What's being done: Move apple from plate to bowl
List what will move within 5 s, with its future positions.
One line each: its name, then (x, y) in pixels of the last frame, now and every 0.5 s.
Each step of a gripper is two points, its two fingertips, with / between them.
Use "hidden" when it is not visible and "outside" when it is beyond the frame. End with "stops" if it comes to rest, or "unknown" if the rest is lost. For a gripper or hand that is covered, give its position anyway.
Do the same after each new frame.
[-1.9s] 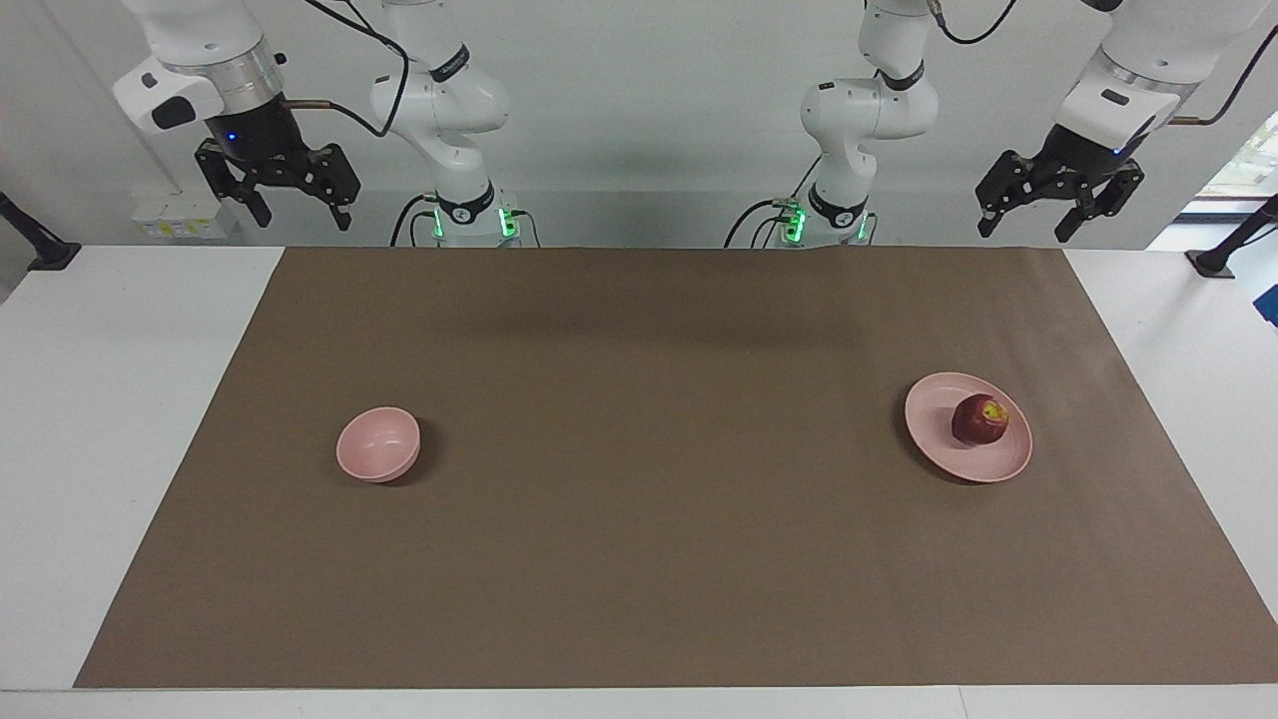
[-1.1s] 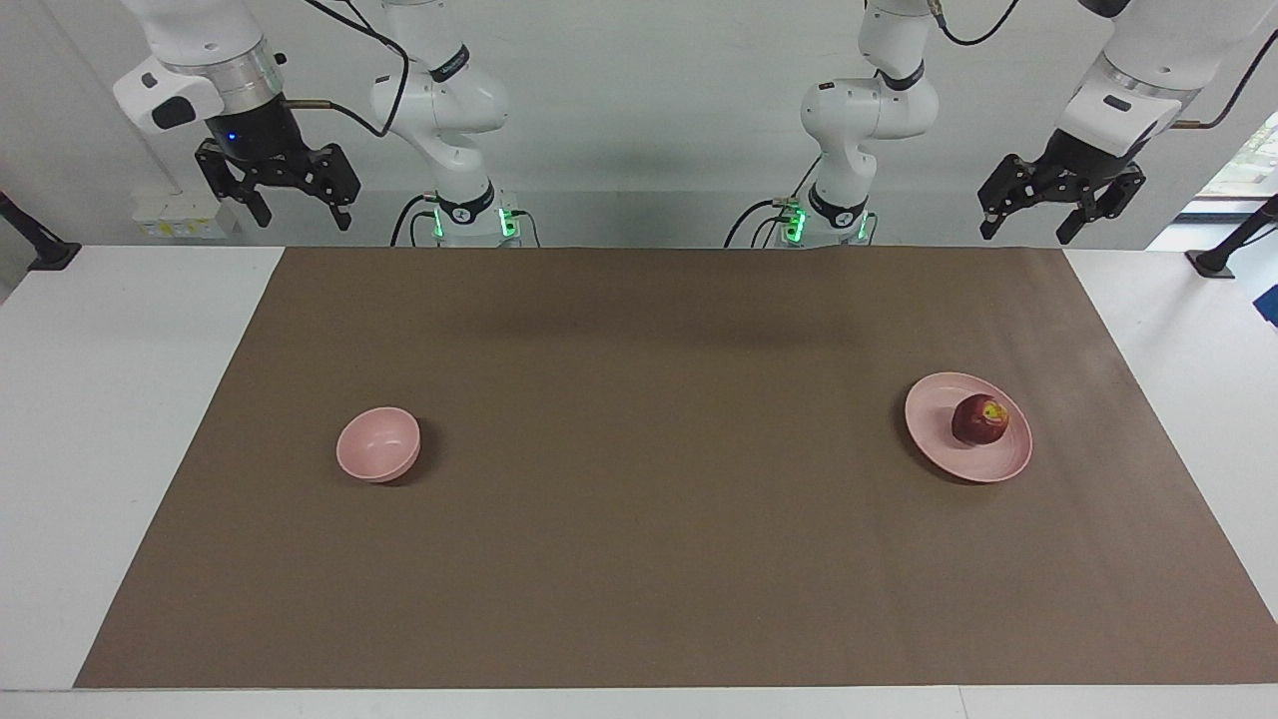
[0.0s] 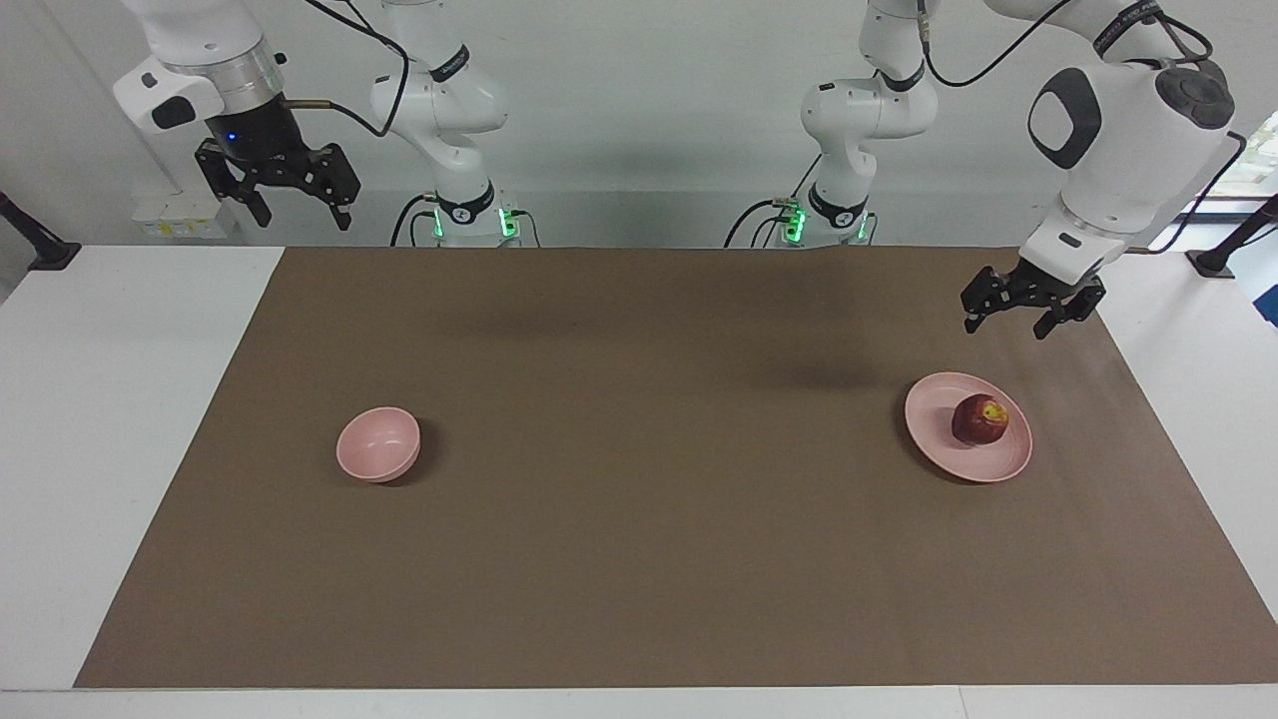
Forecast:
dark red apple: (978, 419) (978, 419) (978, 419) (980, 419) (985, 419) (994, 418) (1013, 397) (1013, 358) (978, 331) (943, 304) (903, 281)
robot's left gripper: (972, 329)/(1037, 334) (965, 366)/(1026, 371) (961, 403)/(1018, 408) (961, 426)/(1017, 430) (955, 427)/(997, 430) (974, 423)/(1018, 427) (992, 400)/(1041, 406) (981, 343)/(1035, 352) (945, 290)/(998, 299) (904, 290)/(951, 294) (884, 290)/(918, 281)
robot's right gripper: (268, 221)/(343, 225) (268, 221)/(343, 225) (268, 221)/(343, 225) (268, 221)/(343, 225) (268, 221)/(343, 225) (268, 221)/(343, 225) (268, 221)/(343, 225) (268, 221)/(343, 225) (266, 221)/(340, 225) (308, 239)/(380, 229) (419, 323)/(478, 296)

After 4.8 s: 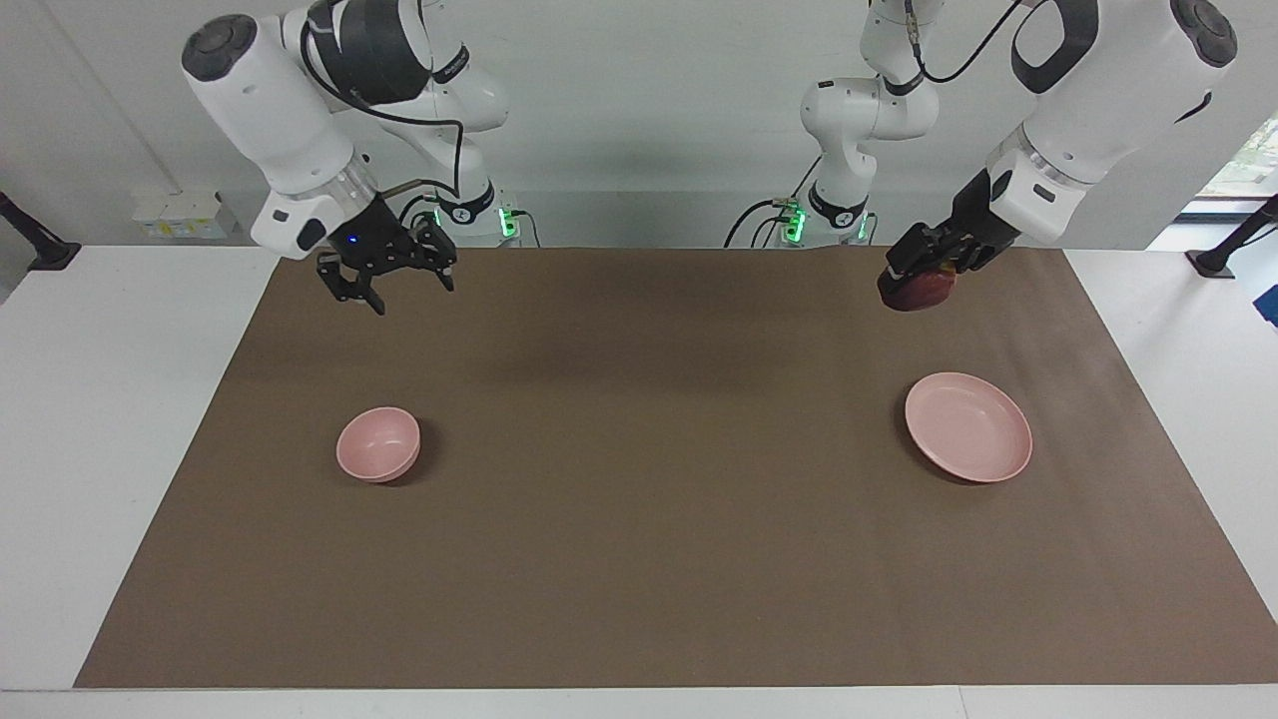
dark red apple: (919, 286) (868, 271) (818, 256) (771, 233) (749, 205) (737, 194) (698, 208) (674, 217) (669, 218) (665, 224) (586, 254)
robot's left gripper: (888, 288)/(927, 286) (869, 287)/(889, 268) (799, 271)/(812, 246) (752, 247)/(762, 222) (733, 218)/(738, 192) (717, 210)/(720, 185) (693, 230)/(693, 205) (654, 228)/(655, 205) (654, 229)/(656, 206) (655, 230)/(657, 205) (665, 237)/(666, 207)
robot's right gripper: (385, 308)/(448, 286) (471, 326)/(519, 291) (539, 318)/(568, 276) (606, 298)/(622, 255) (671, 274)/(686, 228) (681, 260)/(691, 214) (682, 252)/(689, 205) (681, 251)/(689, 203) (681, 246)/(689, 203) (681, 246)/(689, 209) (616, 274)/(627, 242)

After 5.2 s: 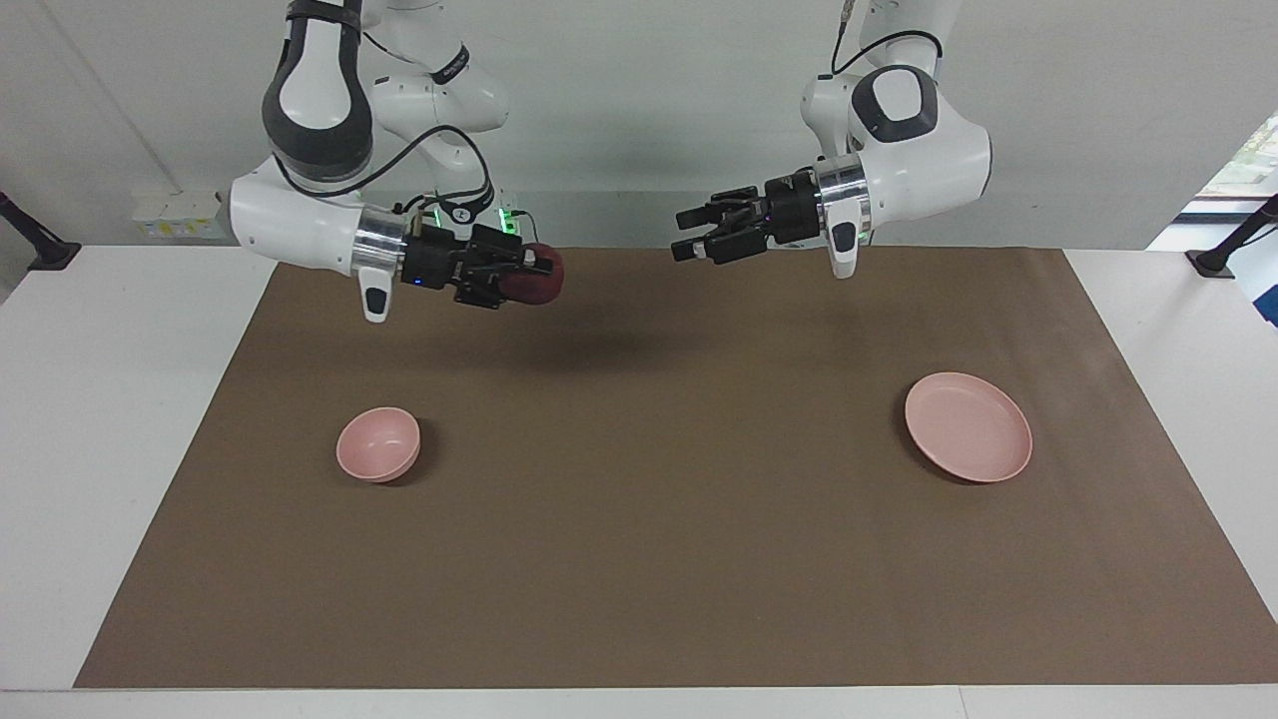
dark red apple: (529, 274) (429, 332) (411, 375) (384, 432) stops
robot's left gripper: (675, 251)/(677, 222) (711, 285)/(720, 263) (740, 304)/(764, 295) (776, 316)/(818, 323) (822, 329)/(883, 341) (854, 335)/(922, 346) (872, 297)/(943, 307) (917, 284)/(986, 291) (923, 287)/(993, 294) (926, 302)/(997, 308) (924, 320)/(994, 327)
robot's right gripper: (540, 296)/(554, 269) (421, 351)/(455, 336) (389, 414)/(438, 400) (361, 453)/(410, 440) (354, 455)/(402, 443) (359, 458)/(405, 446) (351, 458)/(411, 442) (344, 413)/(411, 397) (318, 321)/(391, 321) (275, 227)/(351, 231) (291, 234)/(365, 236)

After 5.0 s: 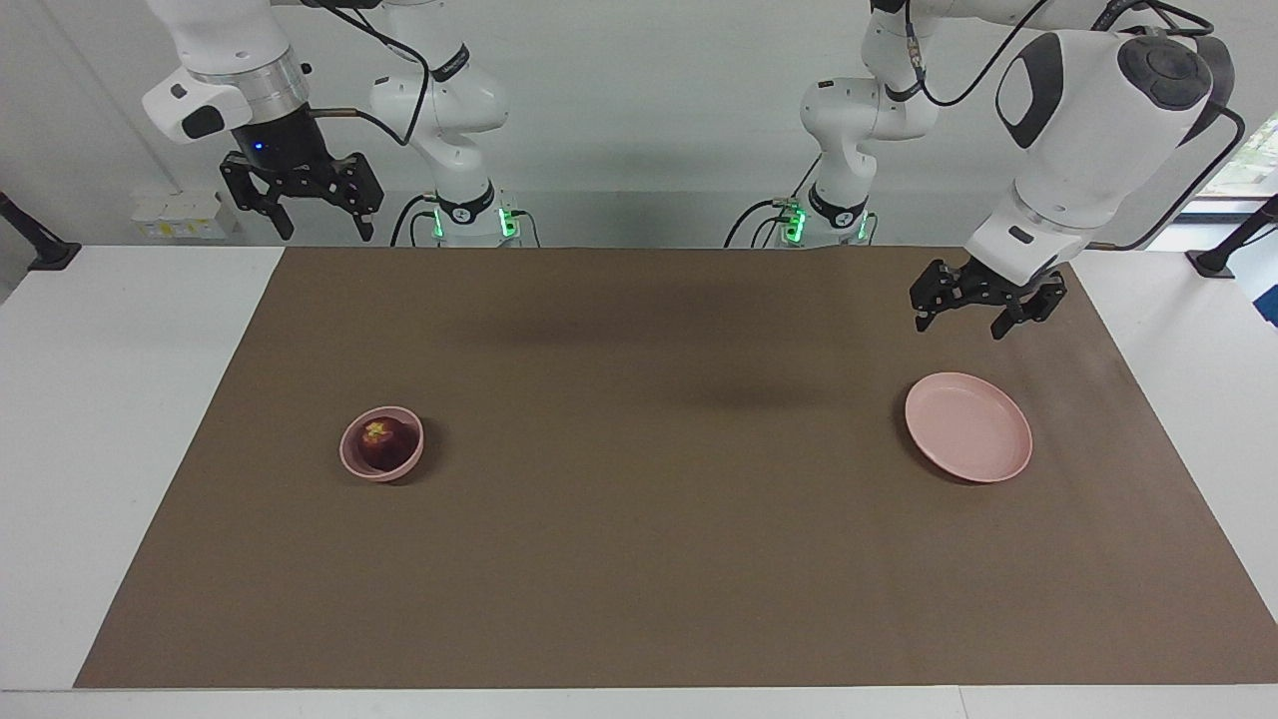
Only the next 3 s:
robot's left gripper: (924, 321)/(994, 327) (933, 276)/(1005, 283) (924, 302)/(994, 308) (923, 303)/(994, 309) (923, 303)/(994, 309) (924, 302)/(995, 308) (934, 270)/(1007, 278)

